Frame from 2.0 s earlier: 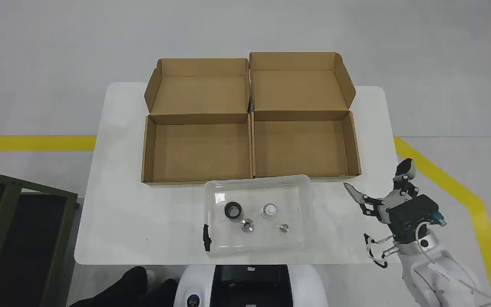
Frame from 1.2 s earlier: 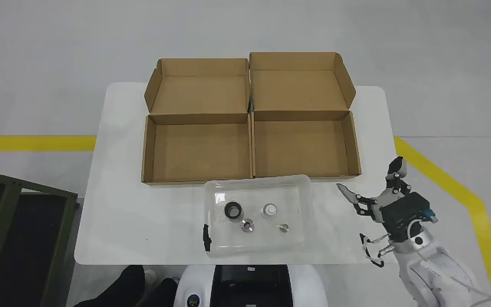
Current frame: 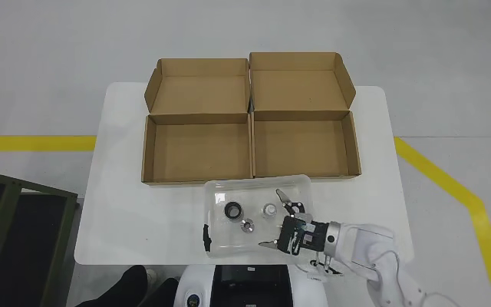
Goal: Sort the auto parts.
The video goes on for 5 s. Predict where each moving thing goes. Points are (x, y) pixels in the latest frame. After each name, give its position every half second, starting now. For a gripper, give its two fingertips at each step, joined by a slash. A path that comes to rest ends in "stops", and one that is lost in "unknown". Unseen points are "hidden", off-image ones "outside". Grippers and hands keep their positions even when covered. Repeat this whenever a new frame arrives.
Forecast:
white plastic bottle: (269, 210) (269, 210) (263, 207) (257, 204) (261, 190) (281, 159) (301, 127) (279, 136) (279, 141) (278, 144) (276, 146)
robot's right gripper: (260, 245)/(275, 191) (262, 236)/(276, 186) (262, 219)/(268, 199) (257, 213)/(261, 199) (244, 202)/(250, 183) (273, 152)/(282, 132) (297, 133)/(307, 113) (256, 149)/(265, 133) (267, 147)/(276, 136) (271, 143)/(279, 134) (268, 146)/(275, 137)

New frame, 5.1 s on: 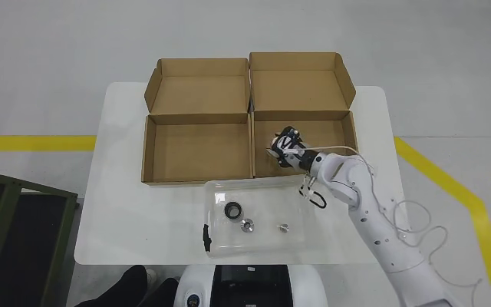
small metal fitting with yellowish cap: (283, 228) (283, 228) (283, 228) hidden hidden hidden (283, 228) (283, 228) (283, 228) (279, 226) (261, 208)
robot's right gripper: (268, 148)/(275, 138) (263, 157)/(289, 122) (260, 182)/(285, 131) (270, 226)/(281, 171) (281, 236)/(285, 183) (283, 239)/(281, 196) (288, 240)/(283, 199) (288, 236)/(282, 211) (285, 236)/(281, 220) (279, 230)/(277, 222) (260, 211)/(261, 202)

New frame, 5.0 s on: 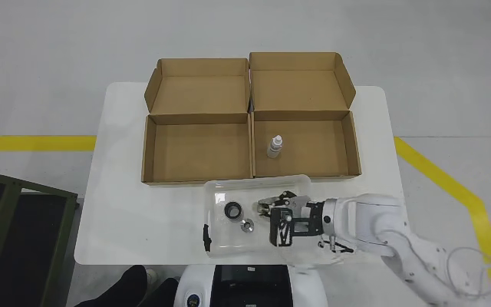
small metal fitting with yellowish cap: (261, 208) (249, 190) (254, 160) (271, 134) (275, 134) (285, 139) (303, 144) (308, 145) (302, 147) (297, 150) (294, 152)
robot's right gripper: (260, 211)/(261, 202) (247, 196)/(250, 185) (252, 165)/(257, 151) (270, 137)/(278, 122) (280, 130)/(289, 116) (278, 143)/(284, 133) (301, 145)/(307, 137) (301, 144)/(305, 138) (290, 149)/(293, 143) (288, 154)/(294, 145) (284, 156)/(301, 125)

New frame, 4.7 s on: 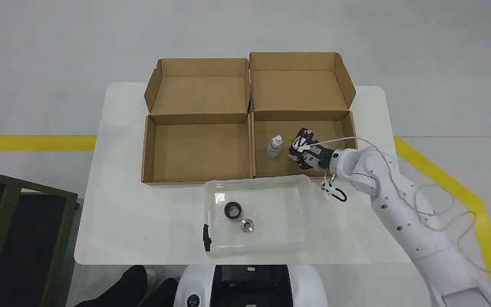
silver metal bushing: (247, 226) (247, 226) (247, 226) (247, 226) (247, 226) (247, 226) (247, 226) (247, 224) (246, 221) (239, 208) (242, 179)
robot's right gripper: (287, 156)/(294, 142) (285, 160)/(307, 118) (272, 206)/(287, 150) (268, 231)/(276, 178) (262, 233)/(263, 199) (254, 238)/(254, 209) (246, 237)/(245, 212) (243, 231)/(243, 216) (243, 231)/(243, 214) (232, 218)/(235, 198) (232, 188)/(241, 164)

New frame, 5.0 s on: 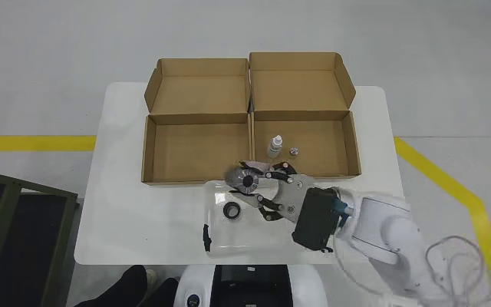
silver metal bushing: (242, 179) (275, 137) (289, 123) (261, 132) (232, 150) (224, 154) (210, 157) hidden hidden hidden hidden
robot's right gripper: (232, 188)/(241, 164) (265, 147)/(280, 119) (288, 129)/(306, 101) (249, 136)/(263, 113) (220, 159)/(229, 141) (216, 158)/(223, 143) (204, 162)/(211, 149) (196, 164)/(201, 151) (197, 164)/(202, 152) (198, 165)/(207, 146) (187, 168)/(200, 134)

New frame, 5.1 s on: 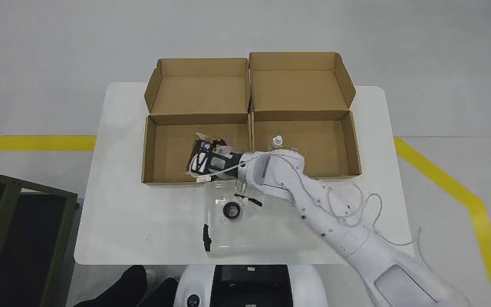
dark metal sleeve: (232, 211) hidden (232, 211) (232, 211) (232, 211) (230, 210) (226, 208) (224, 193) (241, 157) (232, 184) (224, 211)
robot's right gripper: (187, 175)/(200, 135) (206, 219)/(214, 161) (228, 236)/(230, 183) (234, 232)/(235, 190) (228, 225)/(230, 193) (226, 221)/(228, 197) (220, 220)/(225, 192) (219, 207)/(226, 172) (235, 172)/(245, 135) (219, 181)/(229, 151) (218, 165)/(218, 164)

